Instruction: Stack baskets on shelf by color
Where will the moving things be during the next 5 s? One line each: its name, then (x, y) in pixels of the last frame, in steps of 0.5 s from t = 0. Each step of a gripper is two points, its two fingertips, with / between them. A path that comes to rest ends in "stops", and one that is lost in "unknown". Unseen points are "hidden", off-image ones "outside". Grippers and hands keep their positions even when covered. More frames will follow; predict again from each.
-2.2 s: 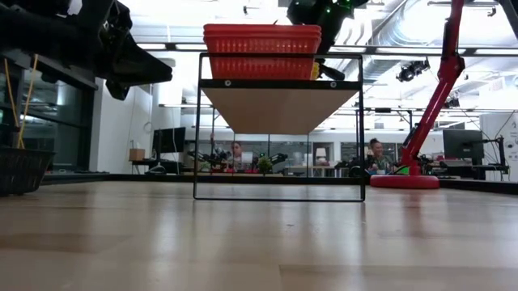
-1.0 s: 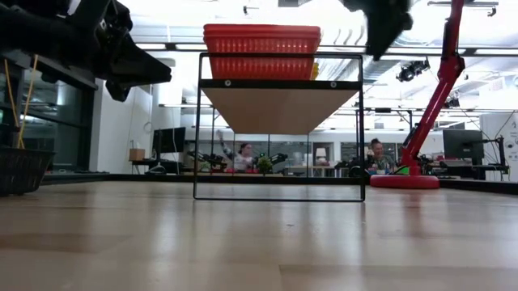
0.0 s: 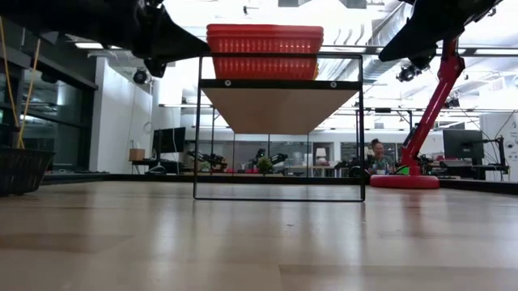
stack of red baskets: (265, 53) (274, 53) (282, 53) stops
black slotted basket: (11, 171) (11, 171) (11, 171) (11, 171) (11, 171) (20, 169) (107, 93) (206, 21) (254, 61) (257, 71) hidden
robot's left gripper: (211, 52)/(211, 52) (224, 60)/(224, 60) (120, 49)/(120, 49) (39, 133)/(23, 131) (34, 149)/(12, 155) (28, 167)/(14, 173) (108, 77)/(108, 77) (176, 15)/(176, 15) (232, 65)/(232, 65) (233, 79)/(233, 79) (232, 82)/(236, 80)

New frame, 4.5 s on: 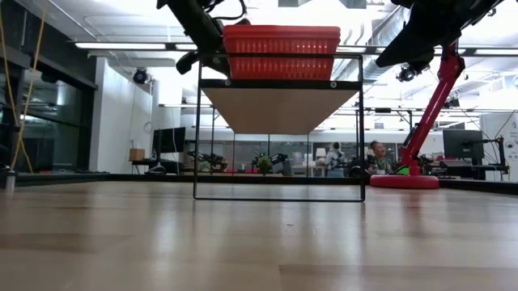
robot's left gripper: (233, 79)/(233, 79) (232, 82)/(236, 80) (226, 58)/(236, 51) (223, 54)/(230, 51) (202, 0)/(201, 0) outside outside outside outside outside outside
robot's right gripper: (377, 63)/(377, 63) (377, 63)/(377, 63) (375, 61)/(375, 61) (370, 55)/(370, 55) stops

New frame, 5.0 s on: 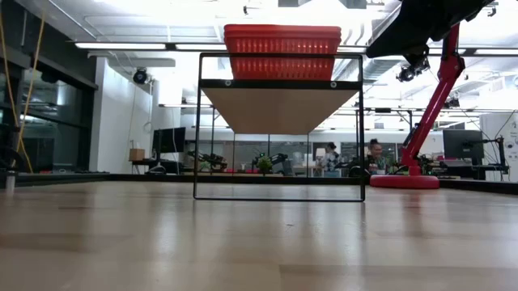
robot's left gripper: outside (224, 13)/(224, 13) (234, 63)/(234, 63) (234, 73)/(234, 73) stops

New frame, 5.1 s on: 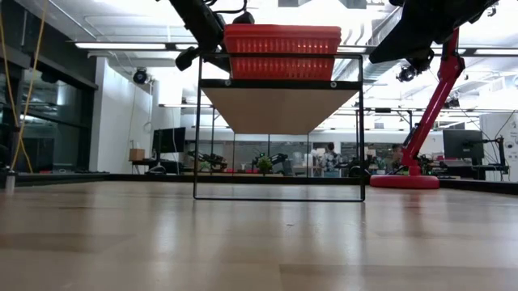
robot's left gripper: (235, 75)/(235, 75) (237, 74)/(237, 74) (238, 73)/(240, 72) (243, 67)/(250, 63) (236, 45)/(248, 34) (222, 10)/outside outside (145, 21)/(145, 21) (115, 26)/(115, 26) stops
robot's right gripper: (370, 59)/(370, 59) (370, 59)/(370, 59) (371, 59)/(371, 59) (371, 59)/(371, 59) (372, 58)/(372, 58) (369, 53)/(369, 53) (368, 49)/(368, 49) (382, 22)/(382, 22) (400, 34)/(400, 34) (402, 45)/(402, 45) (411, 63)/(411, 63)

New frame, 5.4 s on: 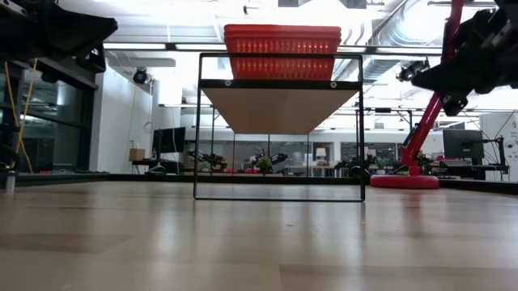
robot's left gripper: (116, 25)/(116, 25) (116, 27)/(116, 27) (116, 27)/(116, 27) (113, 19)/(113, 19) (112, 44)/(112, 44) (127, 56)/(126, 56) stops
robot's right gripper: (412, 81)/(412, 81) (414, 64)/(414, 64) (414, 69)/(414, 69) (410, 72)/(410, 72) stops

